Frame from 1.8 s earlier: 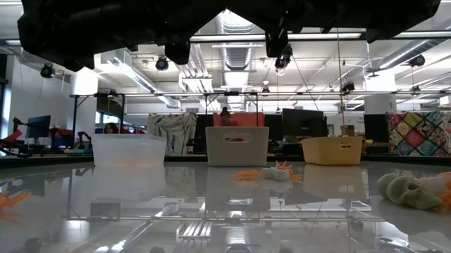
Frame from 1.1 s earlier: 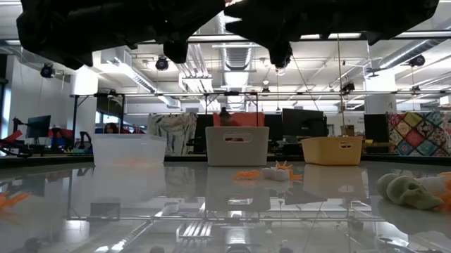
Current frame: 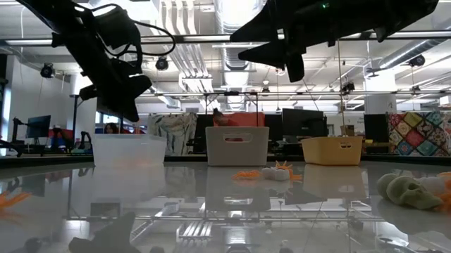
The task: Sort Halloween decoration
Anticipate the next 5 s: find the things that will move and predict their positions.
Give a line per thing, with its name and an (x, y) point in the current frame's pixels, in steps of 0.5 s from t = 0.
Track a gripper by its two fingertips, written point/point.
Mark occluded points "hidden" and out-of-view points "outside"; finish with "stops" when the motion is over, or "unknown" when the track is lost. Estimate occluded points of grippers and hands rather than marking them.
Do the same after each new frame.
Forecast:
orange toy spider: (247, 174) (247, 174) (247, 174) (247, 174) (247, 174) (247, 174) (248, 174) (249, 174) (252, 174) (248, 173) (237, 166)
robot's left gripper: (134, 120)/(136, 120) (139, 116)/(144, 115) (147, 57)/(145, 53) (160, 45)/(155, 40) (211, 71)/(206, 67) (232, 130)/(230, 131) (244, 164)/(244, 170) (245, 178)/(242, 183) (242, 182)/(241, 184) (239, 174)/(238, 175) (238, 173)/(238, 173)
robot's right gripper: (232, 41)/(238, 56) (235, 35)/(243, 50) (275, 75)/(287, 89) (376, 119)/(370, 123) (362, 82)/(354, 88) (350, 94)/(343, 100) (348, 103)/(343, 108) (340, 100)/(336, 106) (338, 99)/(334, 105) (336, 97)/(332, 104) (332, 95)/(329, 101)

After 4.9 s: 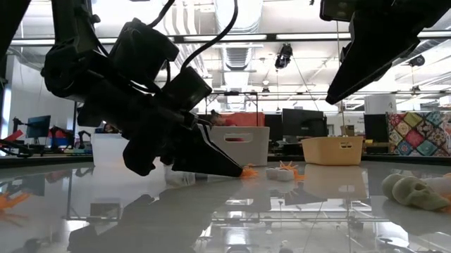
orange toy spider: (246, 171) (201, 143) (157, 115) (134, 118) (137, 150) (142, 164) stops
robot's left gripper: (238, 173)/(238, 173) (234, 148)/(234, 148) (171, 96)/(171, 96) (129, 115)/(129, 115) (126, 116)/(130, 116) (156, 82)/(159, 79) (162, 54)/(163, 49) (172, 62)/(173, 57) stops
robot's right gripper: (332, 95)/(329, 102) (330, 93)/(327, 100) (325, 91)/(323, 98) (316, 88)/(315, 95) (297, 47)/(299, 63) (281, 45)/(292, 63) (298, 122)/(313, 132) (288, 123)/(280, 122) (268, 153)/(262, 146) (271, 167)/(265, 160) (239, 146)/(238, 142)

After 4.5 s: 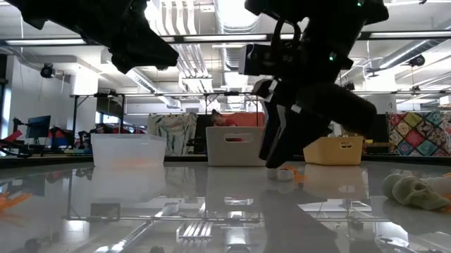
white toy bone: (276, 173) (268, 172) (260, 172) hidden hidden hidden hidden hidden hidden hidden hidden
robot's left gripper: (175, 62)/(176, 57) (175, 62)/(176, 57) (175, 62)/(177, 57) (175, 62)/(177, 57) (177, 59)/(178, 54) (175, 42)/(176, 34) (154, 31)/(152, 16) (148, 69)/(147, 54) (63, 89)/(59, 66) outside outside
robot's right gripper: (271, 167)/(265, 160) (239, 146)/(238, 142) (254, 156)/(251, 153) (258, 173)/(257, 169) (249, 165)/(249, 165) (227, 89)/(227, 89) (245, 123)/(246, 123) (242, 124)/(246, 124) (233, 111)/(237, 112) (239, 103)/(241, 104) (253, 87)/(253, 90)

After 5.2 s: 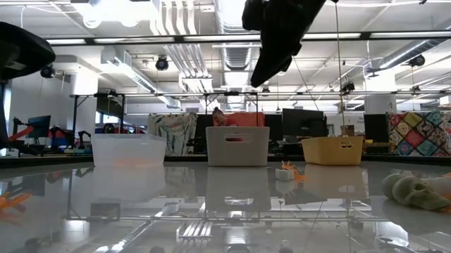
small beige toy skull: hidden hidden hidden hidden hidden (12, 176) (68, 103) (117, 38) (125, 56) (97, 183) (95, 184)
robot's left gripper: outside outside outside outside outside outside (70, 107)/(63, 108) (117, 39)/(116, 35) (120, 56)/(119, 53) (117, 59)/(116, 56) (95, 63)/(92, 60)
robot's right gripper: (255, 82)/(254, 85) (264, 75)/(264, 80) (282, 59)/(279, 67) (284, 53)/(282, 61) (280, 52)/(278, 60) (270, 62)/(268, 69) (200, 53)/(200, 59) (139, 57)/(146, 56) (138, 56)/(144, 54) (136, 82)/(139, 83) (95, 143)/(96, 144)

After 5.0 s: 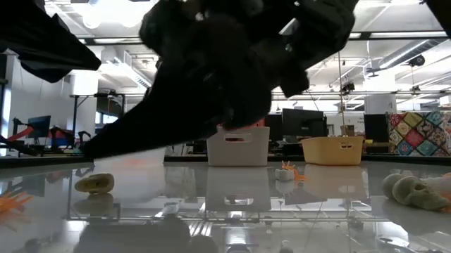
small beige toy skull: (95, 184) (117, 167) (139, 150) (152, 140) hidden hidden hidden hidden hidden hidden hidden
robot's left gripper: (95, 63)/(92, 60) (99, 62)/(96, 59) (100, 61)/(96, 58) (78, 35)/(72, 29) (79, 17)/(74, 11) (79, 26)/(74, 20) outside outside outside outside outside
robot's right gripper: (95, 143)/(96, 144) (105, 186)/(106, 183) (105, 183)/(105, 182) (215, 110)/(215, 110) (316, 117)/(317, 116) (322, 138)/(326, 137) (305, 110)/(309, 112) (320, 62)/(323, 67) (357, 70)/(359, 75) (360, 92)/(362, 96) (354, 89)/(356, 93)

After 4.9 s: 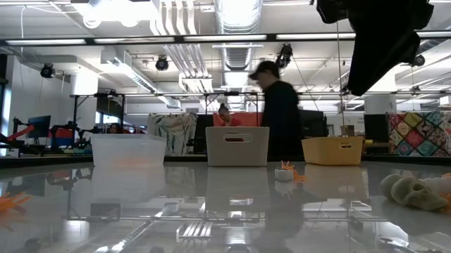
robot's right gripper: (355, 90)/(357, 94) (350, 89)/(353, 93) (326, 70)/(328, 75) outside outside outside outside outside outside outside outside

